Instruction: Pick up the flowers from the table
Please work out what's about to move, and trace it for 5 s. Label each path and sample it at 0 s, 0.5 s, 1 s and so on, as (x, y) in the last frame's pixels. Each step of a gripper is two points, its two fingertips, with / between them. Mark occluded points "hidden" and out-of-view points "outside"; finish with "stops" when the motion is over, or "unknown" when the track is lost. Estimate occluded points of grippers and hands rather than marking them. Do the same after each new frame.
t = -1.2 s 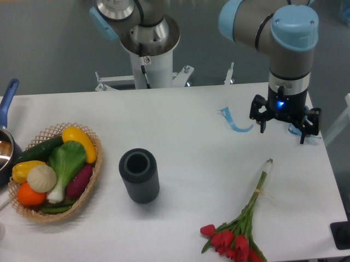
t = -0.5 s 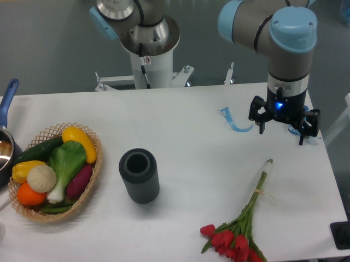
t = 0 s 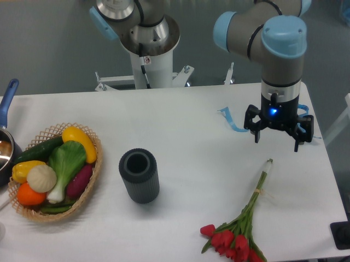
red tulip bouquet: (242, 221) (242, 221) (242, 221) (242, 221) (242, 221) (242, 221) (242, 221) (242, 221) (243, 223) (246, 226) (267, 227)
gripper: (294, 149)/(258, 142) (283, 160)/(249, 152) (273, 176)/(239, 170) (265, 197)/(233, 189) (265, 209)/(234, 201) (265, 213)/(234, 205) (264, 215)/(233, 206) (257, 215)/(239, 210) (250, 214)/(243, 212) (252, 214)/(246, 212) (274, 208)/(265, 207)

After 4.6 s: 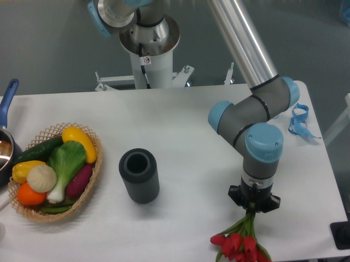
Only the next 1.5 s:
red tulip bouquet: (246, 227) (270, 227) (287, 213) (293, 205)
gripper: (253, 214)/(246, 212) (278, 207)/(269, 205) (293, 188)/(281, 187) (293, 181)/(282, 179)

